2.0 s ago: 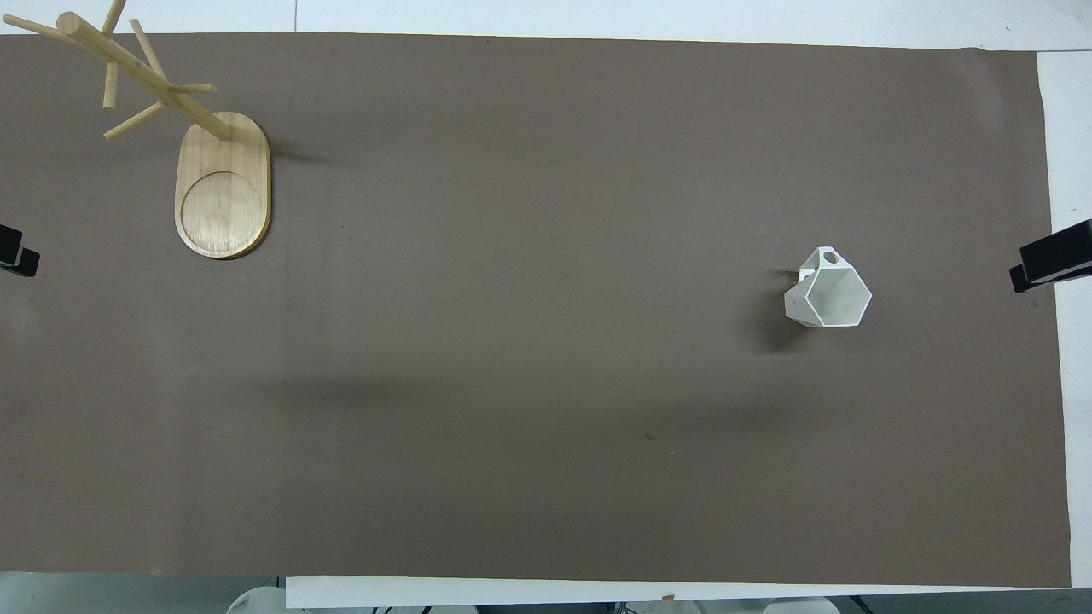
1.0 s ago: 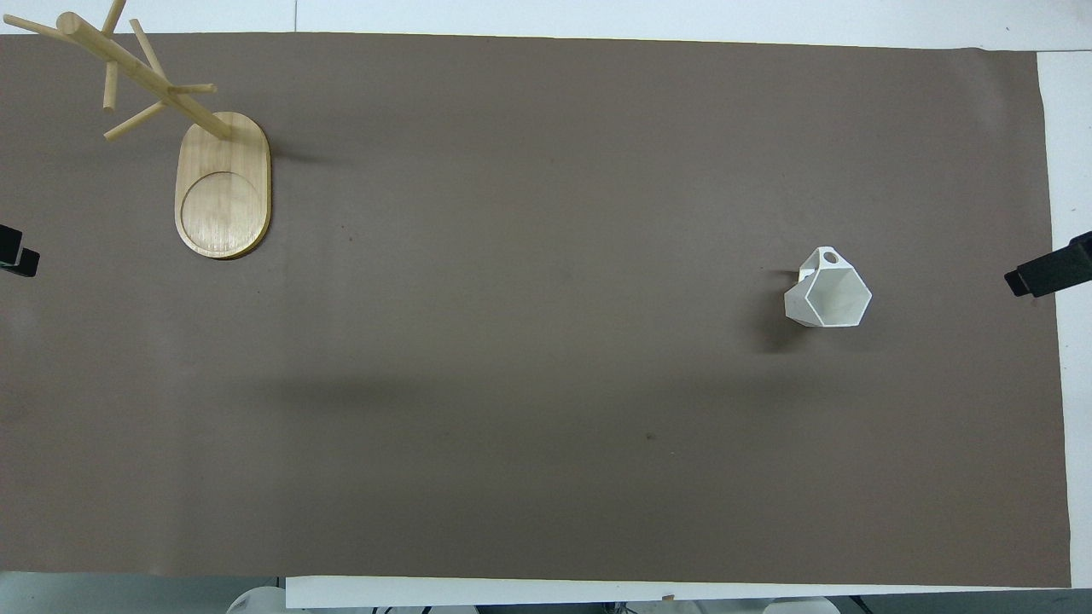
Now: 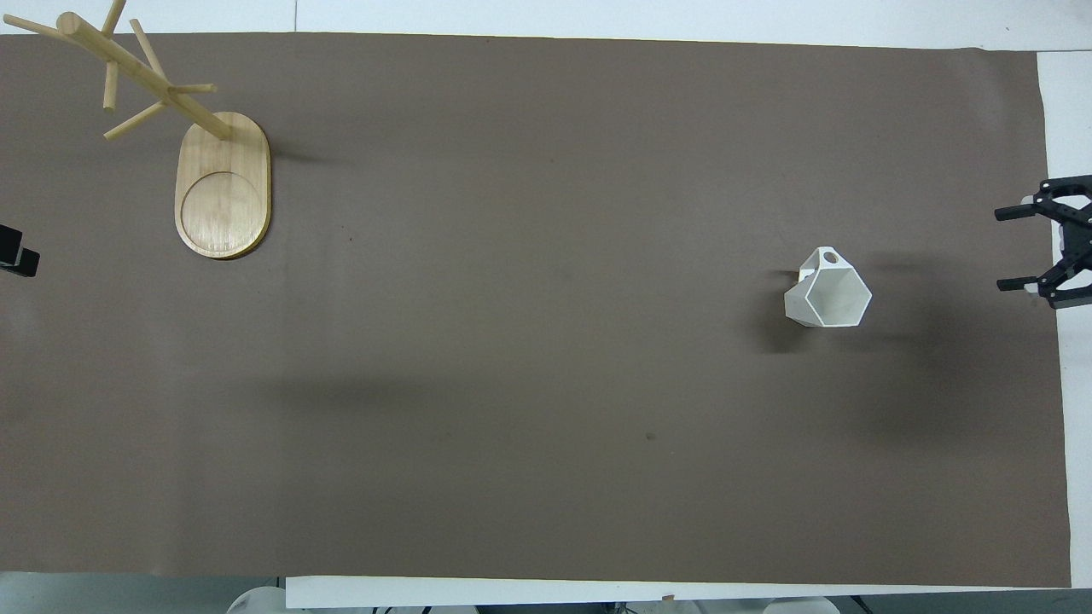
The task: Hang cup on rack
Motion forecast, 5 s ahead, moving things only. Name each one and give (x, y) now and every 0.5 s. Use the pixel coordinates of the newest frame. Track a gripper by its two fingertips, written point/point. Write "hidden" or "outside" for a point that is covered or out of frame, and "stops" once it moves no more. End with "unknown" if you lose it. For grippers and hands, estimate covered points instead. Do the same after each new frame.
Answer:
white hexagonal cup: (828, 290) (828, 290) (828, 290) (828, 290) (827, 292) (826, 297) (826, 298) (825, 298) (791, 282) (661, 226) (574, 235)
robot's left gripper: (25, 263)/outside (25, 263)/outside (25, 263)/outside (25, 263)/outside (25, 263)/outside (40, 279)/outside (17, 296)/outside (18, 299)/outside (21, 293)/outside (123, 246)/(21, 250) (377, 236)/(293, 265)
robot's right gripper: (992, 220)/(995, 284) (891, 260)/(895, 321) (864, 280)/(869, 341) (835, 276)/(843, 337) (822, 278)/(830, 338) (819, 283)/(827, 344) (810, 279)/(817, 340) (801, 279)/(808, 338) (783, 268)/(788, 318) (640, 213)/(644, 269) (555, 225)/(559, 281)

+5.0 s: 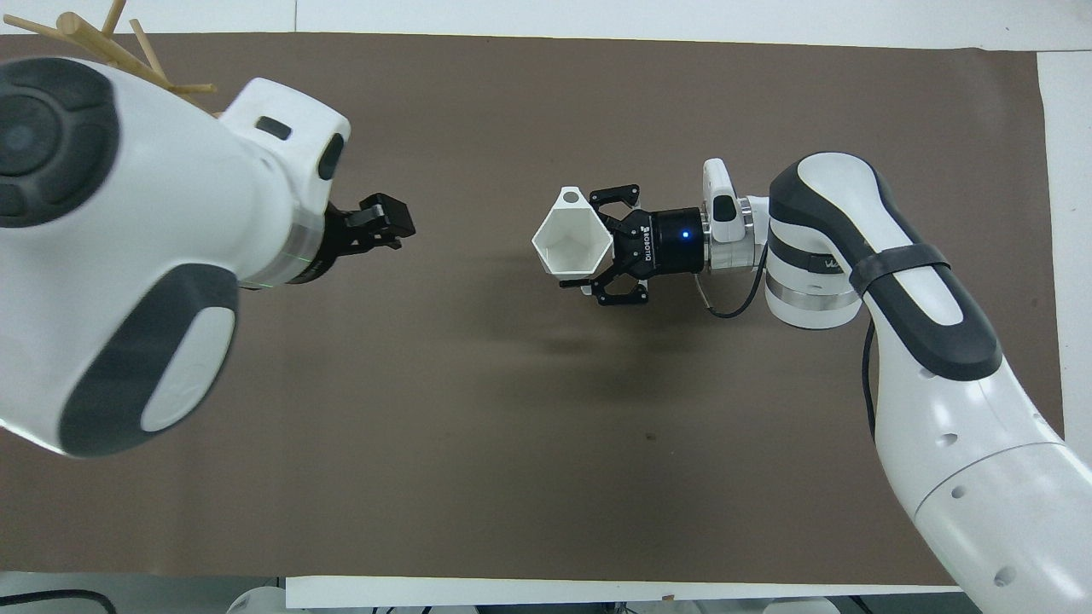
white hexagonal cup: (572, 235) (543, 244) (540, 239) (537, 242) (530, 233) (488, 205) (396, 143) (333, 124) (289, 106) (254, 110) (225, 116)
robot's left gripper: (383, 236)/(300, 266) (511, 242)/(441, 281) (529, 247)/(474, 279) (524, 249)/(496, 265) (509, 256)/(507, 257) (484, 246)/(481, 247) (362, 173)/(361, 175) (322, 159)/(321, 161) (276, 134)/(275, 135) (242, 137)/(242, 139) (213, 146)/(213, 148)
robot's right gripper: (554, 225)/(559, 281) (525, 232)/(529, 288) (529, 224)/(530, 279) (524, 226)/(526, 281) (526, 220)/(526, 279) (578, 198)/(578, 266) (749, 173)/(750, 241) (839, 183)/(837, 251) (965, 172)/(936, 235) (1087, 252)/(1005, 270) outside/(1058, 287)

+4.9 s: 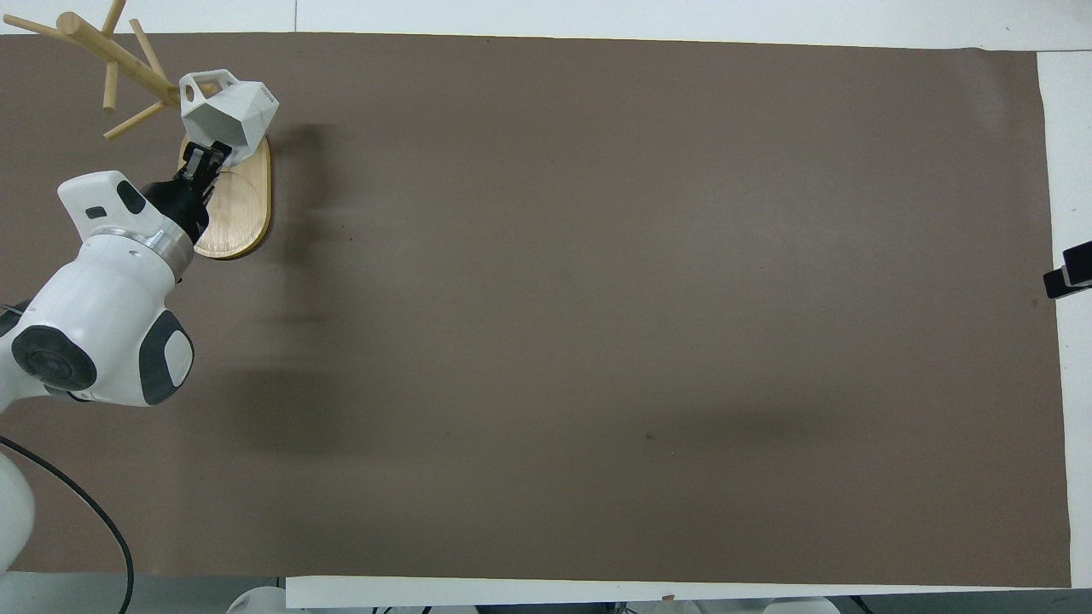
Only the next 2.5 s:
robot's left gripper: (222, 145)/(221, 147) (206, 141)/(203, 156) (147, 128)/(136, 190) (66, 149)/(27, 218) (58, 201)/outside (67, 219)/outside

